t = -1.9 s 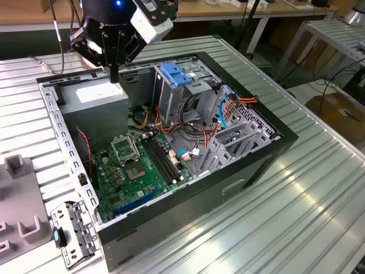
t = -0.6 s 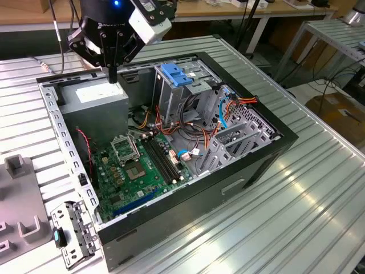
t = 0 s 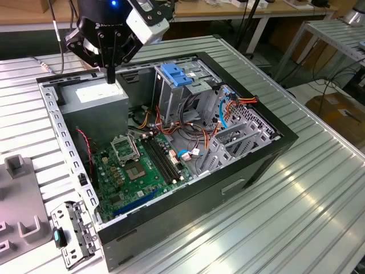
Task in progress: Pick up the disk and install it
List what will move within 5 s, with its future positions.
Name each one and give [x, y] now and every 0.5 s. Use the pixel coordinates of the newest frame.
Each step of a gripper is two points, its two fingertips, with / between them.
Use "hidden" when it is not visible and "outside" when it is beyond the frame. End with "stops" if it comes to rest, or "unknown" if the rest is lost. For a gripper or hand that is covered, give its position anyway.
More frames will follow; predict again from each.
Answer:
gripper: [111, 82]/[111, 82] [110, 83]/[110, 83] [109, 83]/[108, 83] [107, 83]/[107, 83] [106, 84]/[106, 84] [105, 84]/[105, 84] [104, 84]/[104, 84] [103, 85]/[103, 85] [102, 85]/[102, 85] stops

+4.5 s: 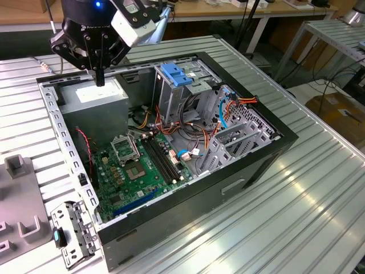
gripper: [101, 85]/[101, 85] [100, 85]/[99, 85] [98, 86]/[98, 86] [97, 86]/[97, 86] [96, 86]/[95, 86] [94, 87]/[94, 87] [92, 87]/[92, 87] [91, 87]/[91, 88] [90, 88]/[89, 88] [88, 88]/[88, 88] [86, 89]/[86, 89]

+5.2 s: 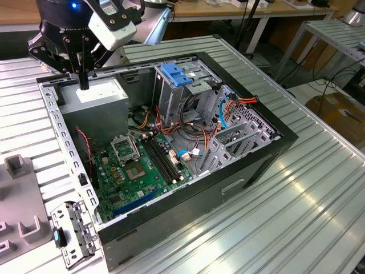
gripper: [86, 89]/[85, 89] [84, 89]/[84, 89] [83, 89]/[82, 90] [81, 90]/[81, 90] [79, 90]/[79, 90] [77, 91]/[77, 91] [76, 91]/[75, 91] [74, 92]/[74, 92] [72, 92]/[72, 92] [70, 92]/[70, 92] [67, 93]/[67, 93]

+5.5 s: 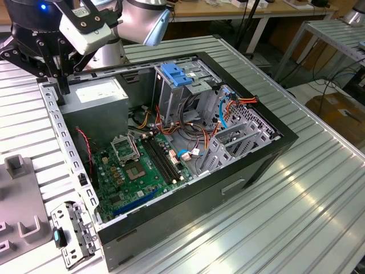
gripper: [66, 93]/[66, 93] [66, 93]/[66, 93] [61, 95]/[61, 95] [54, 96]/[53, 96] [46, 98]/[45, 98] [38, 100]/[38, 100] [29, 102]/[28, 103] [21, 105]/[20, 105] [12, 107]/[11, 107] [2, 109]/[2, 109] outside

